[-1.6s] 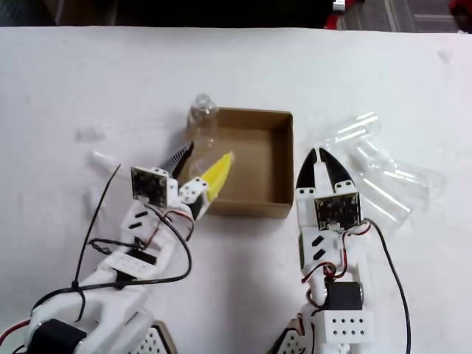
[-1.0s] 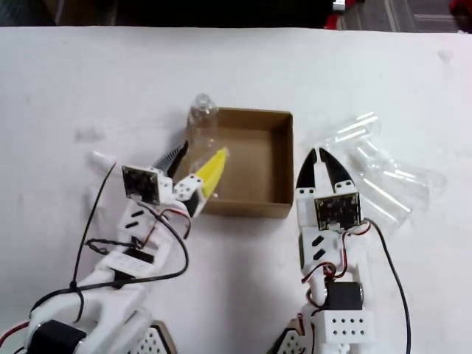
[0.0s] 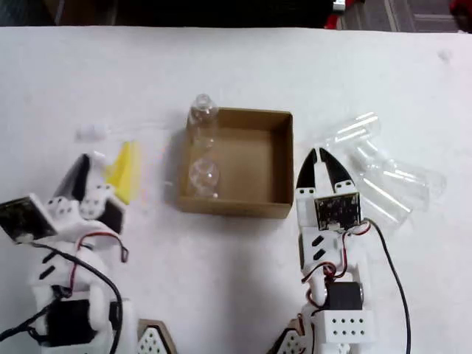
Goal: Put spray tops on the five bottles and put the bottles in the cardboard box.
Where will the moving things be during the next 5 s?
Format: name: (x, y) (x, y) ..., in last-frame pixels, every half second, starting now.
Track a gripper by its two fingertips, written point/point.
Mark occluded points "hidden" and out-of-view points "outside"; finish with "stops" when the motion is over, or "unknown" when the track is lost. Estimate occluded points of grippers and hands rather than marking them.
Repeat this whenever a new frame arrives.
white spray top with tube: (109, 131) (109, 131) (109, 131) (109, 131) (109, 131) (109, 131) (109, 131) (123, 139) (138, 149) (142, 153) (141, 153)
left gripper: (86, 153)/(130, 142) (69, 153)/(114, 150) (53, 153)/(97, 158) (60, 128)/(101, 127) (67, 110)/(103, 103) (74, 120)/(101, 111) (80, 125)/(100, 118) (99, 125)/(122, 117) (128, 130)/(152, 128) (130, 134)/(158, 137) (117, 130)/(159, 134)

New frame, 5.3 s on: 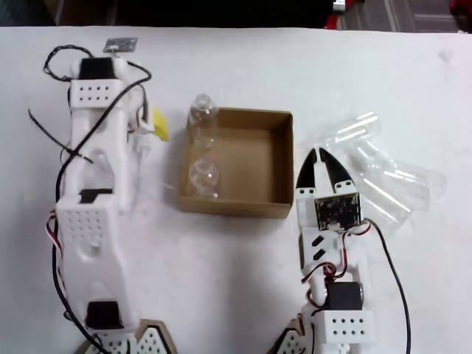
left gripper: (119, 136)/(167, 141) (134, 140)/(189, 150) (139, 143)/(192, 149) (147, 150)/(197, 158) (152, 155)/(199, 164) stops
right gripper: (314, 148)/(320, 148) (314, 148)/(320, 148) (314, 148)/(320, 148) (314, 148)/(320, 148) (314, 148)/(320, 148) (314, 148)/(320, 148) (314, 148)/(320, 148) (314, 148)/(320, 148) (315, 148)/(321, 148) (338, 143)/(344, 143) (373, 128)/(381, 127)

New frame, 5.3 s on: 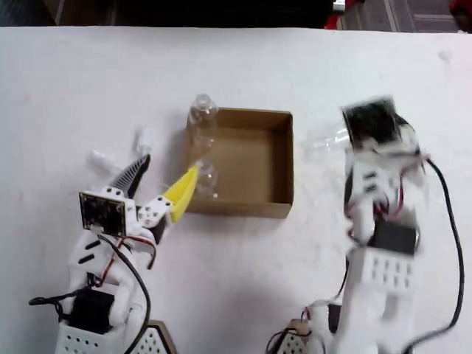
clear plastic bottle: (345, 134) (345, 134) (345, 134) (345, 134) (345, 134) (345, 134) (345, 135) (347, 136) (352, 138) (357, 141) (357, 142)
right gripper: (379, 114)/(388, 112) (364, 139)/(371, 134) (356, 136)/(361, 125) (347, 134)/(352, 116) (345, 138)/(349, 115) (347, 145)/(350, 118) (350, 146)/(351, 121) (352, 146)/(352, 124) (358, 145)/(359, 123) (365, 147)/(362, 125) (363, 150)/(355, 129)

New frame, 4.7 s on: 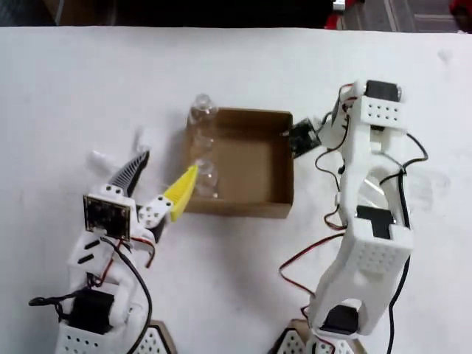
clear plastic bottle: (358, 142) (356, 142) (353, 142) (354, 143) (358, 145) (362, 149) (366, 154) (370, 158) (374, 162) (378, 167) (381, 172)
right gripper: (367, 150)/(360, 130) (360, 149)/(353, 128) (345, 143)/(353, 122) (340, 143)/(363, 133) (342, 137)/(368, 140) (345, 139)/(372, 145) (349, 143)/(376, 150) (353, 147)/(380, 154) (363, 143)/(389, 151) (372, 153)/(398, 163) (379, 174)/(406, 186)

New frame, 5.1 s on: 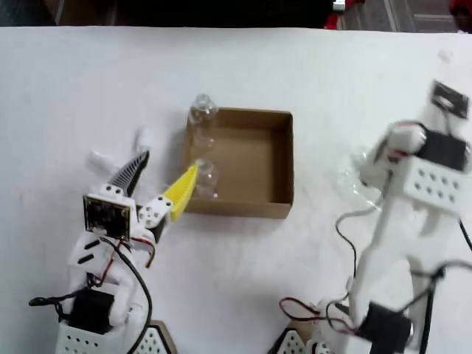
clear plastic bottle: (382, 173) (381, 176) (374, 180) (370, 183) (370, 185) (370, 187) (370, 188) (370, 188) (365, 189) (358, 193) (358, 193)
clear plastic bottle: hidden (412, 186) (412, 186) (412, 186) (412, 186) (413, 186) (413, 186) (414, 187) (406, 176) (393, 139) (374, 115)
clear plastic bottle: (375, 198) (371, 199) (363, 199) (322, 201) (319, 204) stops
right gripper: (381, 178)/(407, 190) (389, 202)/(414, 217) (366, 186)/(394, 200) (359, 164)/(389, 173) (387, 149)/(416, 146) (390, 163)/(415, 151) (391, 170)/(415, 155) (392, 173)/(416, 156) (397, 157)/(421, 143) (398, 111)/(426, 99) (397, 112)/(425, 100)

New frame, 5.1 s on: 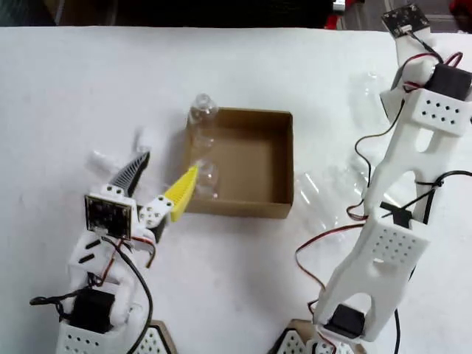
clear plastic bottle: (358, 193) (364, 192) (366, 192) (369, 192) stops
clear plastic bottle: (370, 111) (372, 122) (374, 130) (375, 138) (380, 145) (390, 149) (392, 150) (388, 152) stops
right gripper: (397, 112)/(425, 100) (361, 105)/(389, 102) (360, 112)/(387, 110) (359, 122)/(385, 119) (364, 143)/(387, 131) (373, 152)/(392, 135) (365, 143)/(382, 126) (362, 139)/(379, 123) (359, 143)/(377, 127) stops

